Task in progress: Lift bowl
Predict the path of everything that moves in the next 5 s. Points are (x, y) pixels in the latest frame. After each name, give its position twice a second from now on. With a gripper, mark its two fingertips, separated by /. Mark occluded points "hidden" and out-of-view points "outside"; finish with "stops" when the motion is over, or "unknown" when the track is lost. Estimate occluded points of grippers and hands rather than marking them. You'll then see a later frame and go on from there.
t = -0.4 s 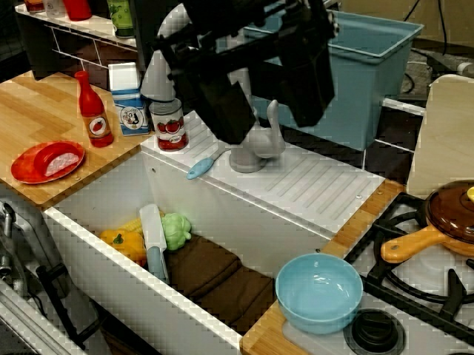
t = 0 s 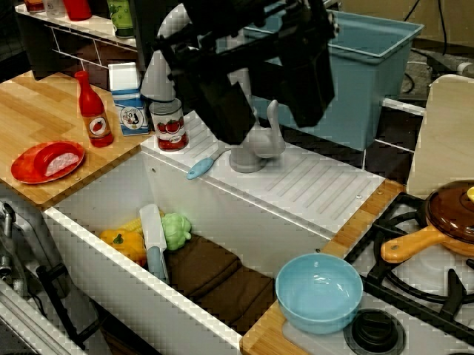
light blue bowl: (319, 294) (319, 294) (319, 294) (319, 294) (319, 294) (319, 294) (318, 292) (315, 289) (315, 283) (319, 273) (323, 262)
black robot gripper: (236, 141)/(310, 123) (252, 193)/(322, 183) (269, 246)/(334, 244) (279, 264)/(339, 264) (280, 260)/(338, 261) (276, 261)/(333, 261) (272, 271)/(326, 272) (267, 283)/(318, 286) (266, 286)/(311, 289) (269, 274)/(307, 275) (272, 263)/(302, 261)

